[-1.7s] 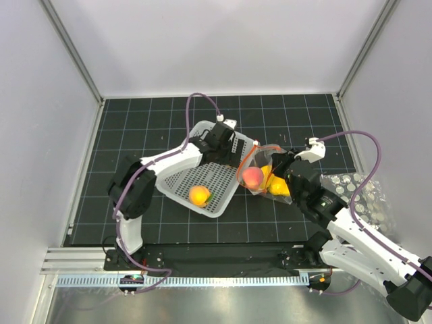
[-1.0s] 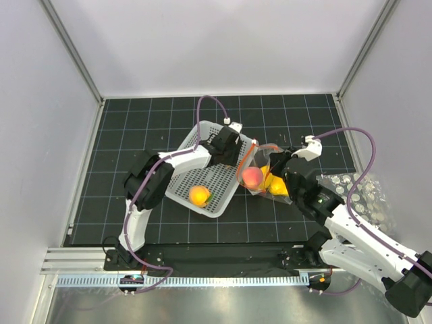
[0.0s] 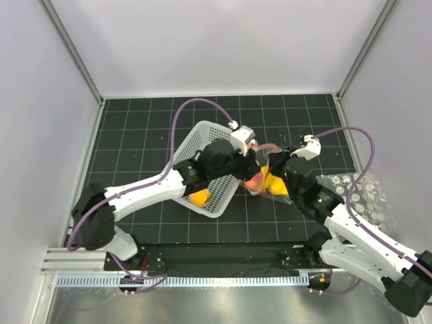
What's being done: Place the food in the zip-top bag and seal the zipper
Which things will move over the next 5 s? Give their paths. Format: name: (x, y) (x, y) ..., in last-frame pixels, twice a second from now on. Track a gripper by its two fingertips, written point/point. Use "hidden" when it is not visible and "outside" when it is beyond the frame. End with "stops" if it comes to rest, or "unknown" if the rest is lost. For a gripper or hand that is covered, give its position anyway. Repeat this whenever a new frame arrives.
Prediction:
clear zip-top bag with orange zipper: (266, 173) (267, 172) (267, 171) (267, 171) (267, 171) (267, 171) (265, 176) (263, 186) (269, 190) (273, 191) (276, 189)
orange fruit: (200, 196) (200, 196) (200, 196) hidden hidden hidden (223, 178) (233, 178) (259, 176) (270, 176) (266, 174)
small beige onion: hidden (260, 182) (260, 182) (261, 182) (261, 182) (261, 182) (257, 187) (256, 196) (265, 201) (269, 201) (271, 199)
pink peach: (253, 178) (254, 178) (253, 176) (253, 176) (253, 176) (253, 176) (249, 182) (247, 192) (254, 197) (258, 196) (262, 195)
yellow mango: (275, 182) (276, 181) (276, 181) (276, 181) (276, 181) (276, 181) (275, 184) (269, 195) (277, 197) (282, 197) (284, 195)
robot's left gripper: (251, 162)/(260, 168) (240, 156)/(261, 169) (211, 164)/(234, 174) (181, 193)/(205, 202) (188, 194)/(209, 205) (191, 189)/(209, 198) (207, 179)/(225, 188) (225, 180)/(241, 192) (246, 179)/(263, 190) (255, 175)/(276, 187) (247, 173)/(269, 186)
robot's right gripper: (271, 154)/(271, 154) (273, 153)/(274, 153) (274, 153)/(274, 153) (274, 154)/(275, 154) (274, 154)/(274, 154) (274, 154)/(274, 154) (265, 157)/(266, 158) (262, 166)/(262, 166) (273, 172)/(274, 173) (281, 172)/(282, 172) (286, 171)/(286, 172)

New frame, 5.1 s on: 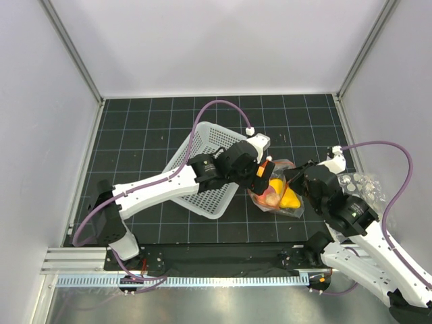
white perforated basket: (207, 170) (207, 170) (207, 170) (207, 170) (207, 170) (207, 170) (204, 169) (204, 169) (204, 169) (171, 156) (122, 137)
clear zip-top bag with orange zipper: (277, 189) (277, 190) (276, 192) (278, 190) (279, 189) (278, 186) (277, 182) (282, 186) (282, 186) (241, 176) (230, 174)
orange fruit: (264, 173) (271, 172) (278, 175) (277, 176) (276, 175) (281, 172) (285, 171) (292, 176) (294, 182) (257, 176) (242, 174)
small beige onion: (272, 199) (273, 200) (266, 198) (272, 198) (273, 198) (274, 190) (280, 188) (271, 196) (270, 198) (228, 180) (217, 175)
pink peach: (264, 194) (264, 196) (262, 195) (265, 194) (266, 195) (266, 190) (272, 182) (272, 181) (273, 172) (243, 161) (234, 161)
yellow mango: (285, 194) (287, 195) (287, 198) (288, 198) (289, 198) (286, 197) (272, 193) (284, 200) (284, 199) (242, 186) (228, 184)
robot's left gripper: (247, 174)/(268, 186) (259, 174)/(277, 184) (260, 175)/(282, 185) (252, 167)/(276, 177) (238, 177)/(257, 184) (253, 185)/(253, 185) (264, 171)/(264, 171) (260, 177)/(261, 177) (257, 178)/(257, 178) (191, 148)/(191, 148) (209, 163)/(209, 163)
robot's right gripper: (286, 171)/(286, 172) (285, 171)/(286, 172) (286, 173)/(286, 174) (289, 172)/(290, 173) (290, 172)/(290, 173) (294, 170)/(294, 170) (305, 167)/(305, 168) (308, 167)/(308, 167) (299, 162)/(299, 162) (247, 162)/(248, 162) (244, 164)/(245, 164)

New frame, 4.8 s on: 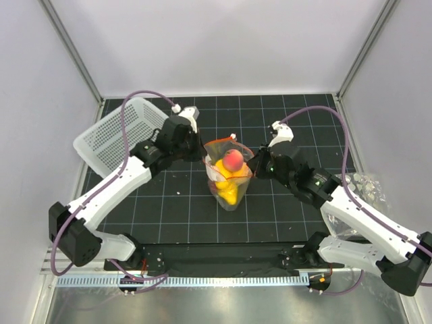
clear zip-top bag with orange zipper: (229, 173) (233, 175) (233, 176) (233, 174) (233, 174) (233, 176) (234, 176) (235, 178) (235, 179) (238, 177) (235, 183)
orange fruit: (242, 173) (244, 175) (245, 175) (246, 174) (247, 174) (247, 174) (248, 174) (248, 174) (249, 174) (251, 176) hidden
small beige onion: (216, 173) (219, 177) (219, 178) (216, 178) (215, 180) (215, 183) (216, 185) (217, 187) (219, 189) (225, 191) (223, 196)
pink peach: (233, 160) (236, 161) (237, 162) (234, 161) (233, 160) (233, 161) (233, 161) (233, 163) (232, 164) (236, 167) (234, 175)
yellow mango: (226, 184) (230, 185) (232, 185) (231, 184) (231, 185) (232, 186) (233, 186) (234, 188) (235, 189) (237, 183) (231, 185)
robot's left gripper: (206, 152)/(206, 152) (216, 162)/(216, 162) (217, 162)/(217, 162) (212, 158)/(212, 158) (215, 162)/(215, 162) (221, 168)/(221, 168) (221, 169)/(221, 169) (224, 171)/(224, 171) (224, 173)/(224, 173) (220, 166)/(225, 172) (195, 155)/(214, 166)
robot's right gripper: (249, 163)/(249, 163) (233, 173)/(243, 171) (239, 172)/(254, 163) (249, 144)/(267, 145) (232, 157)/(249, 153) (229, 155)/(248, 148) (230, 144)/(248, 140) (225, 139)/(243, 139) (231, 149)/(233, 149) (237, 149)/(237, 149) (230, 153)/(231, 153)

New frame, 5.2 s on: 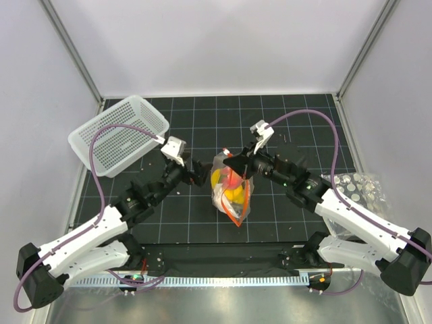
clear zip-top bag with orange zipper: (232, 187) (231, 200) (233, 209) (235, 207) (230, 202) (229, 199) (231, 204) (232, 209) (231, 209) (230, 205) (229, 205)
orange fruit: hidden hidden hidden hidden (218, 184) (218, 184) (219, 191) (218, 196) stops
small beige onion: (220, 198) (221, 212) (225, 223) (227, 220) (225, 215) (226, 213) (228, 217) hidden hidden hidden hidden
pink peach: (232, 178) (229, 193) (236, 205) (239, 204) (236, 199) (234, 196) (234, 201) (234, 204) (235, 205) (234, 200) (234, 200)
yellow mango: (227, 187) (221, 199) (217, 206) (218, 204) (215, 201) (214, 200) (215, 206) (216, 213) stops
robot's left gripper: (191, 153)/(212, 163) (199, 160)/(216, 175) (211, 168)/(221, 186) (222, 186)/(222, 186) (217, 177)/(217, 177) (214, 174)/(214, 174) (211, 173)/(217, 185) (221, 181)/(225, 193) (223, 185)/(226, 193) (225, 189)/(225, 189) (226, 190)/(226, 190)
robot's right gripper: (224, 160)/(225, 160) (217, 178)/(217, 177) (217, 188)/(217, 188) (219, 187)/(219, 186) (218, 183)/(226, 167) (215, 180)/(220, 173) (218, 183)/(218, 183) (217, 189)/(217, 189) (219, 189)/(219, 188) (219, 191)/(224, 176) (221, 184)/(225, 174)

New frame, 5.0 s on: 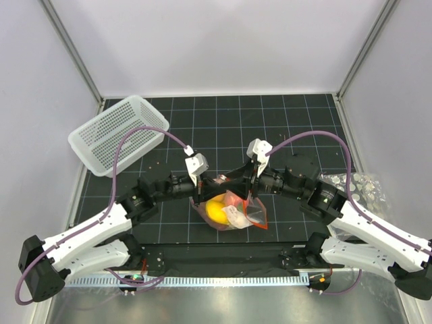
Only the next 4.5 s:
clear zip-top bag with orange zipper: (229, 205) (232, 207) (228, 211) (229, 211) (207, 194) (190, 187) (181, 181) (185, 181) stops
orange fruit: (217, 196) (219, 198) (215, 202) (215, 202) (193, 186) (176, 182) (166, 179) (168, 179) stops
pink peach: (234, 200) (237, 203) (234, 202) (236, 201) (211, 183) (191, 177) (179, 172) (184, 171) stops
yellow mango: (218, 212) (219, 213) (222, 217) (227, 217) (205, 204) (191, 197) (182, 191) (185, 191) stops
robot's left gripper: (226, 189)/(226, 189) (227, 192)/(227, 192) (224, 185)/(227, 195) (225, 189)/(225, 189) (187, 167)/(187, 167) (146, 161)/(146, 161) (142, 162)/(146, 161) (124, 166)/(149, 155) (119, 173)/(137, 162) (119, 174)/(136, 163)
robot's right gripper: (221, 184)/(225, 174) (222, 178)/(222, 177) (221, 183)/(222, 182) (221, 185)/(221, 184) (216, 181)/(217, 180) (224, 171)/(225, 170) (219, 169)/(221, 167) (238, 153)/(262, 147) (272, 149)/(295, 151) (272, 148)/(295, 151)

